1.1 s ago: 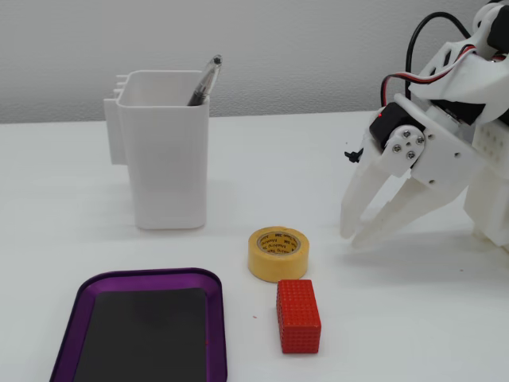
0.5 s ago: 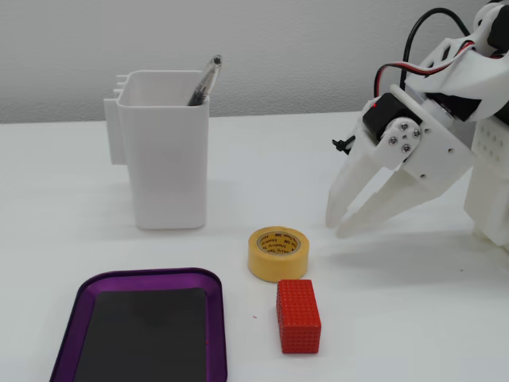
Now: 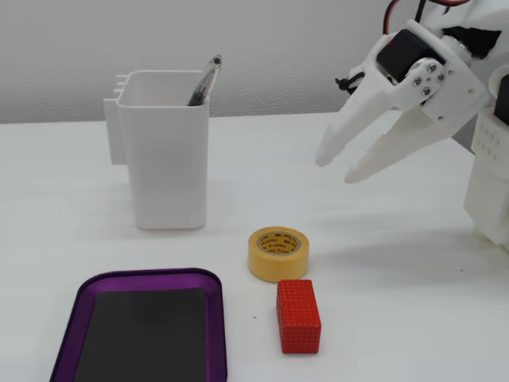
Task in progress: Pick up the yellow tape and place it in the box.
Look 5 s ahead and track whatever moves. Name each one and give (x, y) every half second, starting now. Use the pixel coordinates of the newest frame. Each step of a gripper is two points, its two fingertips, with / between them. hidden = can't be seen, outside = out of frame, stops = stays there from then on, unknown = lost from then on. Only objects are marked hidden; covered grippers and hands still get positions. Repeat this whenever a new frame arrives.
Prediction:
yellow tape roll: (278, 254) (278, 254) (283, 254) (279, 244) (280, 239) (281, 239) (281, 239) (283, 238) (293, 229) (251, 227) (178, 280)
gripper: (361, 155)/(351, 151) (355, 187)/(334, 189) (329, 208)/(308, 211) (325, 198)/(303, 200) (325, 167)/(304, 166) (329, 170)/(308, 168) (328, 179)/(308, 177) (328, 177)/(309, 176) (328, 196)/(326, 196) (301, 172)/(300, 172) (212, 247)/(210, 247)

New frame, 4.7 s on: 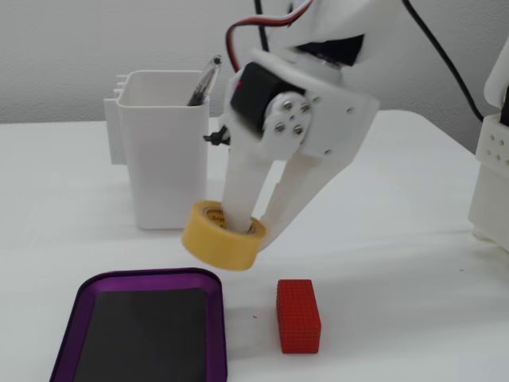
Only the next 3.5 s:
yellow tape roll: (224, 236) (148, 310) (154, 299) (156, 294) stops
gripper: (266, 207)/(265, 207) (200, 262)/(199, 262) (217, 240)/(210, 241) (205, 135)/(177, 129) (336, 14)/outside (350, 136)/(336, 123) (361, 196)/(345, 187) (376, 214)/(375, 213)

